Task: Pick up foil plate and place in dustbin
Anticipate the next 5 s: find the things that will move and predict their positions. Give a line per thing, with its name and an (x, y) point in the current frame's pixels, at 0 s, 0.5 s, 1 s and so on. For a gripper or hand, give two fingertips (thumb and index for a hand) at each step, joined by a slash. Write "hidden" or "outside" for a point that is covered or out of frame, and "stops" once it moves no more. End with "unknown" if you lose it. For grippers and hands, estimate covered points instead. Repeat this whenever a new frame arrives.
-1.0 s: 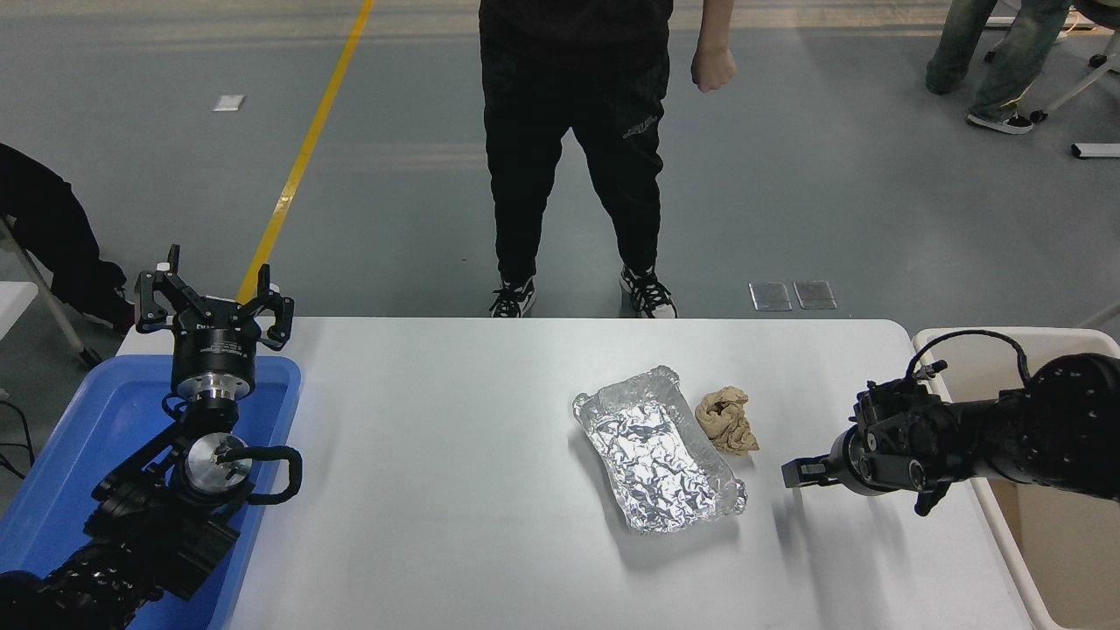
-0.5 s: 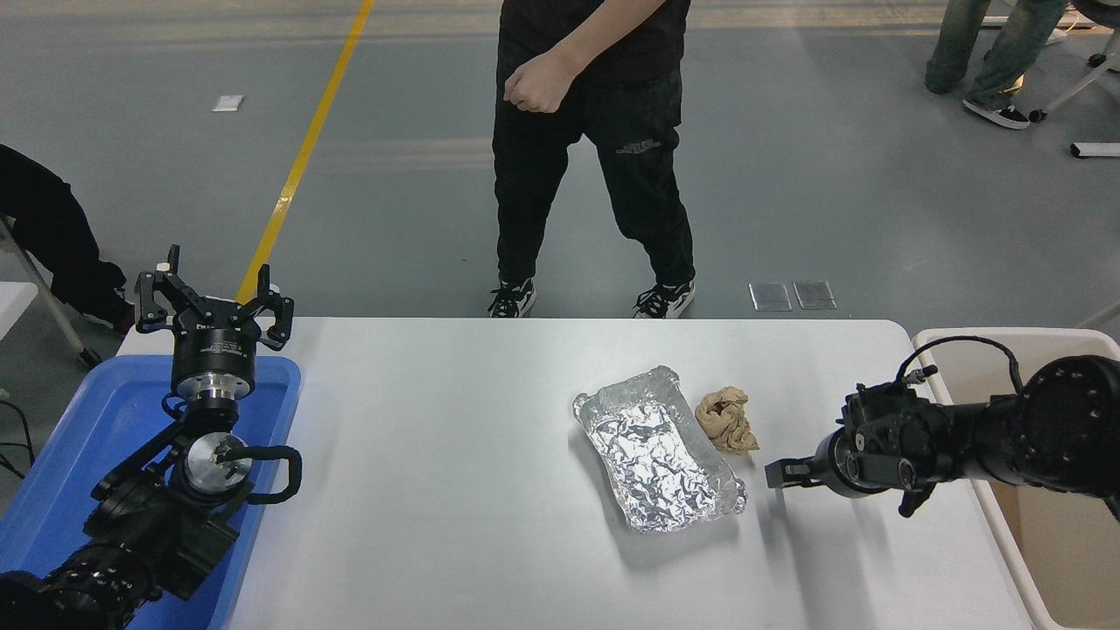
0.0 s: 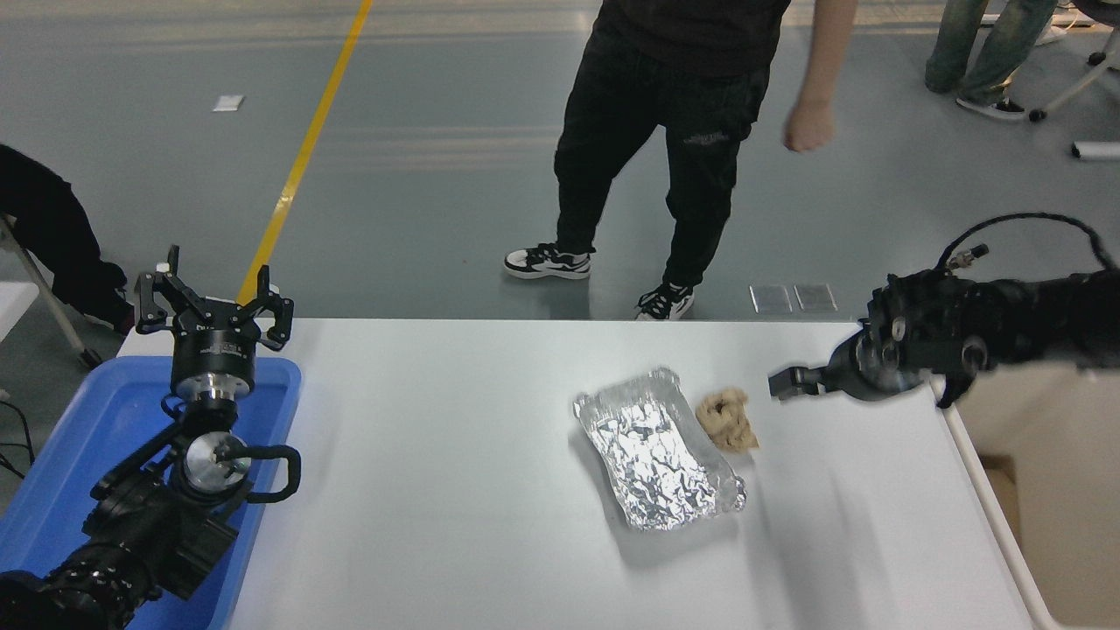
crinkled aluminium foil plate: (658, 452) (658, 452) (658, 452) (658, 452) (658, 452) (658, 452) (654, 454) (646, 455) (673, 413) (707, 259) (782, 216)
human hand: (787, 138)/(798, 145) (677, 121)/(686, 130) outside (590, 7)/(599, 12) outside outside outside outside outside outside outside
robot's right gripper: (790, 392)/(863, 389) (822, 315)/(912, 308) (802, 342)/(899, 325) (696, 342)/(775, 325) (661, 424)/(725, 401) (673, 443)/(728, 419) (688, 449)/(710, 439) (693, 448)/(693, 448) (721, 405)/(721, 405) (775, 257)/(775, 257) (855, 205)/(855, 205)

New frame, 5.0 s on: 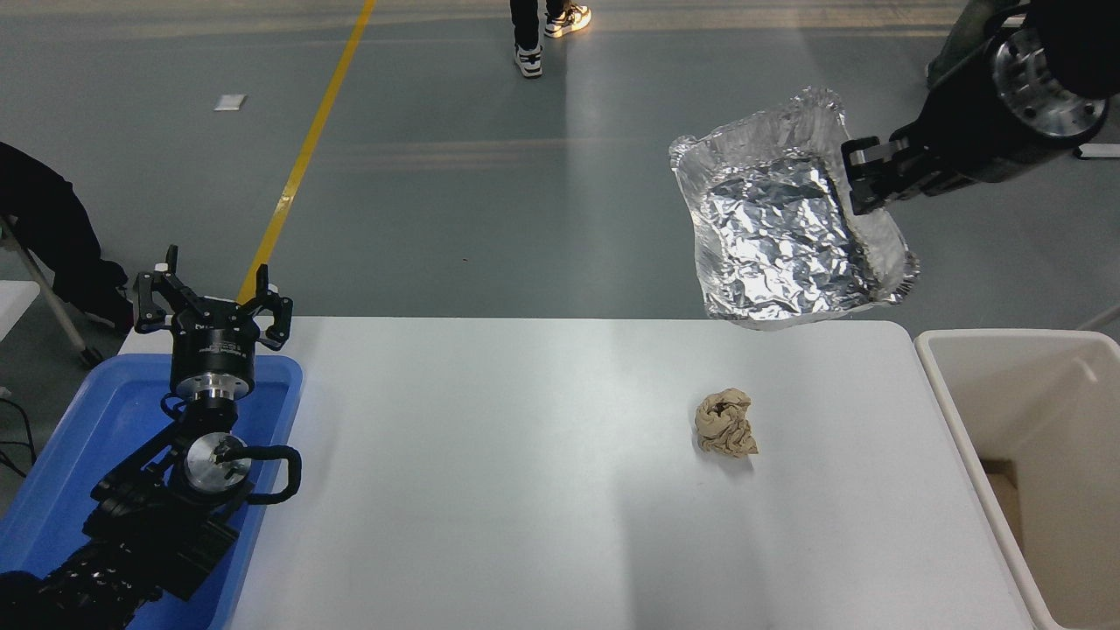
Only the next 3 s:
crinkled aluminium foil plate: (787, 214) (1013, 250) (1102, 368) (1090, 470) (1005, 549) hidden hidden
robot's right gripper: (866, 204)/(866, 204) (1118, 256)/(1118, 256) outside outside (1103, 456)/outside (1016, 326)/(1109, 340) (793, 335)/(880, 331)

